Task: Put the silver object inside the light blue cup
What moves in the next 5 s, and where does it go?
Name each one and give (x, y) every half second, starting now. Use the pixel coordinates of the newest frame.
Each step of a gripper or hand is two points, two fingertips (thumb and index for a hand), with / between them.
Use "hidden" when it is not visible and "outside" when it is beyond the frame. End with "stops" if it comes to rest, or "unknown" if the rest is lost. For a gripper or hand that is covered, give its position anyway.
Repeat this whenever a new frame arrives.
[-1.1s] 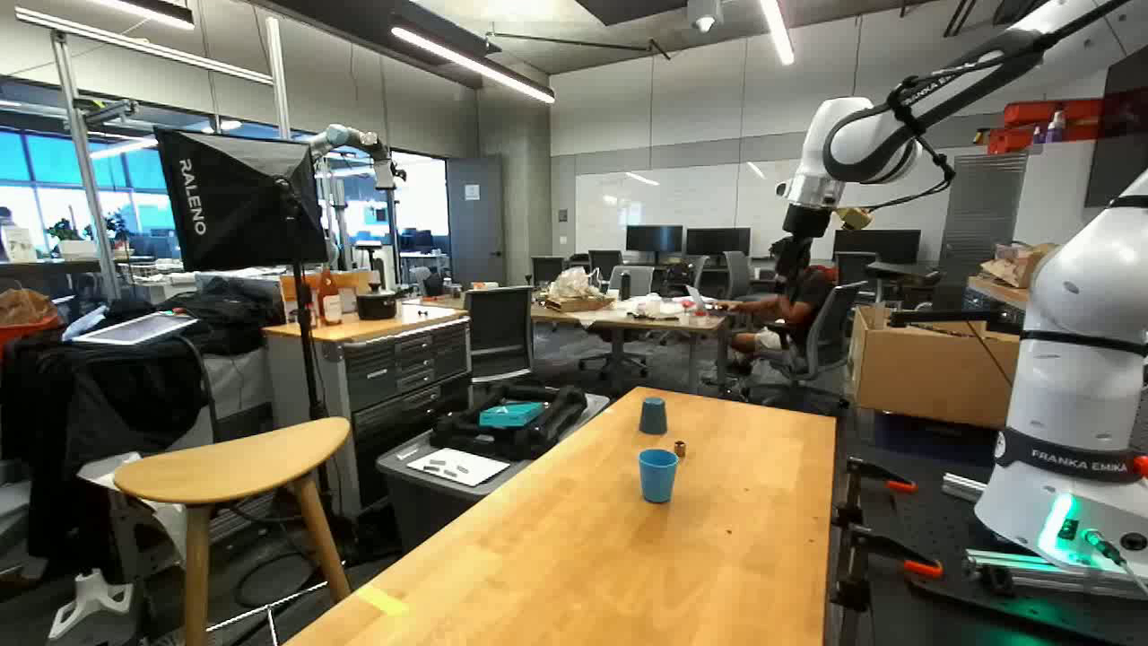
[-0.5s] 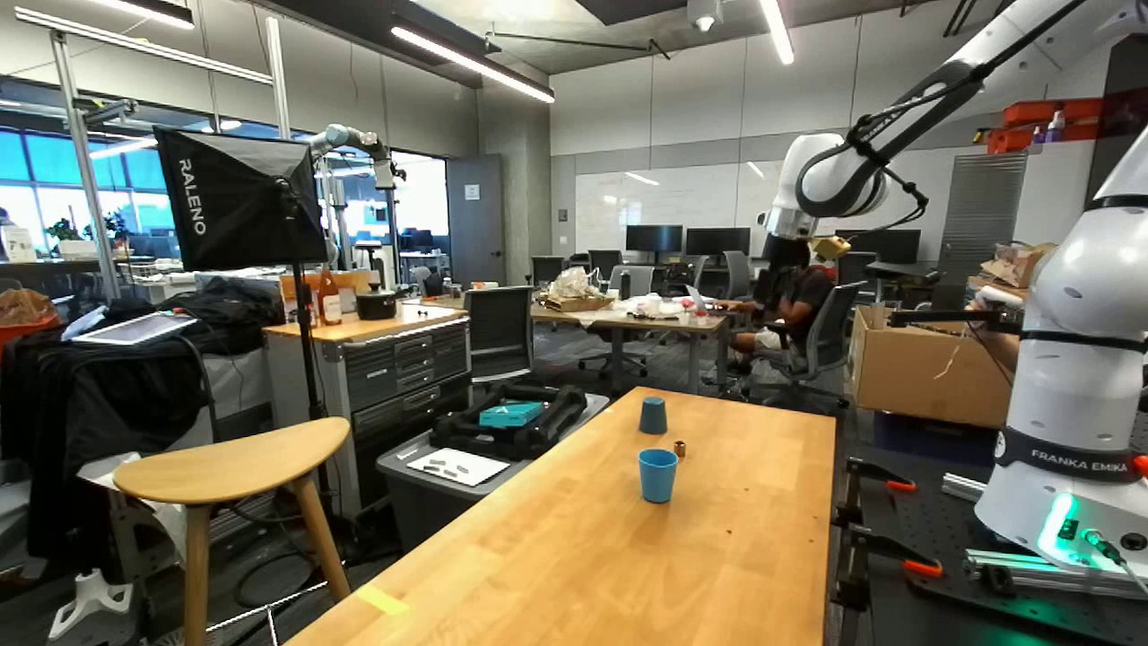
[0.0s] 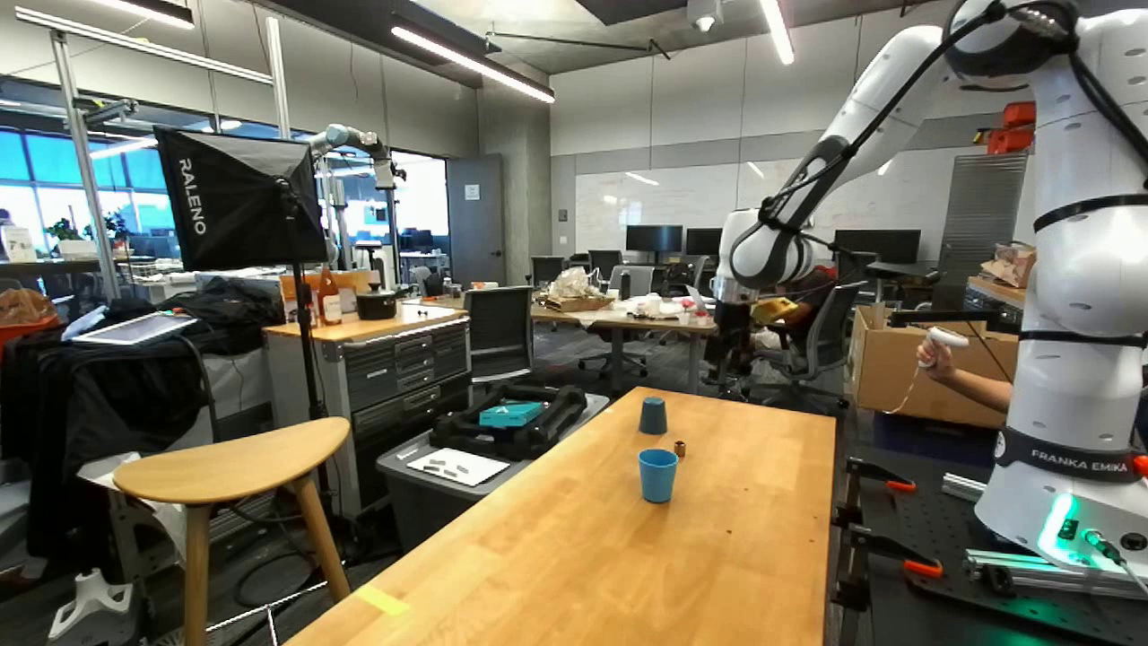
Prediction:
small silver object: (680, 449) (680, 449) (680, 449) (680, 448) (685, 447) (673, 406) (664, 390) (663, 414) (660, 442) hidden hidden
human hand: (933, 341)/(918, 350) (935, 363)/(921, 372) (938, 386)/(924, 395) (953, 376)/(937, 385) (965, 341)/(949, 348) (980, 287)/(966, 296) (969, 307)/(952, 312) (945, 330)/(927, 336) (935, 334)/(917, 343) (937, 326)/(919, 333) (965, 285)/(949, 295)
gripper: (733, 368)/(715, 379) (696, 408)/(673, 419) (689, 443)/(664, 455) (694, 450)/(675, 460) (696, 451)/(686, 455) (682, 411)/(674, 414) (669, 387)/(663, 387) (679, 428)/(673, 427) (668, 445)/(662, 444) (671, 455)/(658, 453) (661, 426)/(642, 423)

